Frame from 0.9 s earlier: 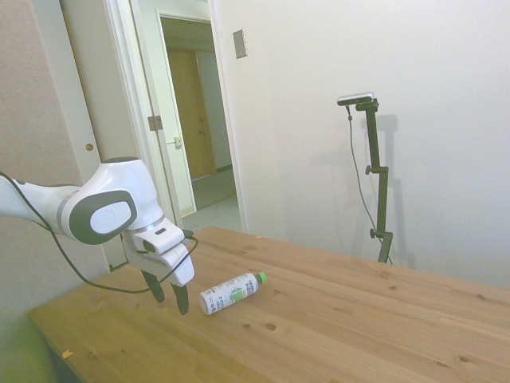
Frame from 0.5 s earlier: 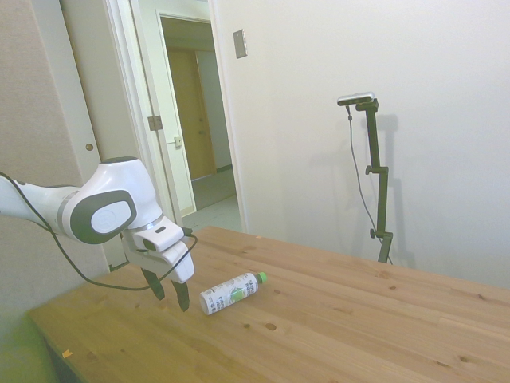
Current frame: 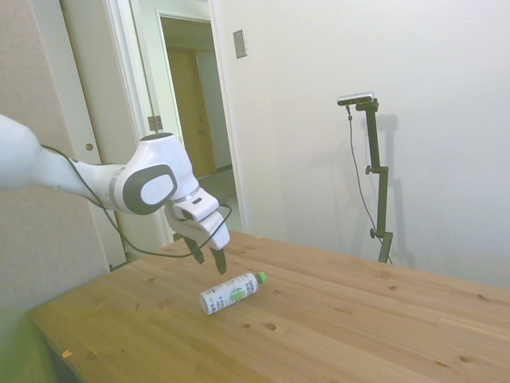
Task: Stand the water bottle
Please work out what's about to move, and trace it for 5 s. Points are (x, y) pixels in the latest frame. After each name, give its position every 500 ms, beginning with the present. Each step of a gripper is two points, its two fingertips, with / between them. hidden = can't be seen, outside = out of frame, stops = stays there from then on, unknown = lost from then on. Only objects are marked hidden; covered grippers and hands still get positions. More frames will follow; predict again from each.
white bottle with green cap: (232, 293) (232, 293) (232, 293) (232, 293) (232, 292) (233, 292) (250, 268) (270, 249) (294, 253) (307, 248) (316, 250)
gripper: (227, 268)/(208, 258) (263, 262)/(247, 251) (268, 277)/(253, 266) (266, 284)/(250, 273) (264, 284)/(252, 276) (264, 281)/(258, 277) (276, 241)/(271, 239) (280, 216)/(275, 216) (305, 221)/(301, 219) (317, 216)/(313, 213) (322, 221)/(318, 218)

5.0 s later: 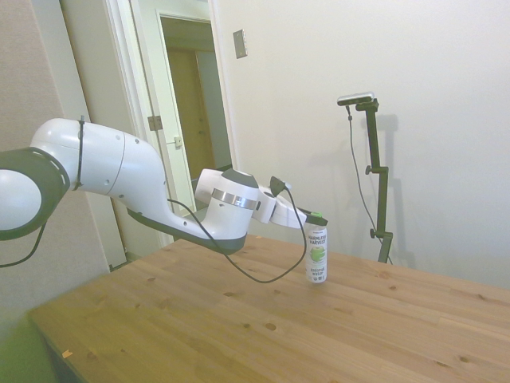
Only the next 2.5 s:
gripper: (322, 221)/(318, 218) (323, 226)/(320, 223) (326, 230)/(322, 227) (326, 224)/(316, 216) (281, 247)/(268, 236) (228, 273)/(214, 260)

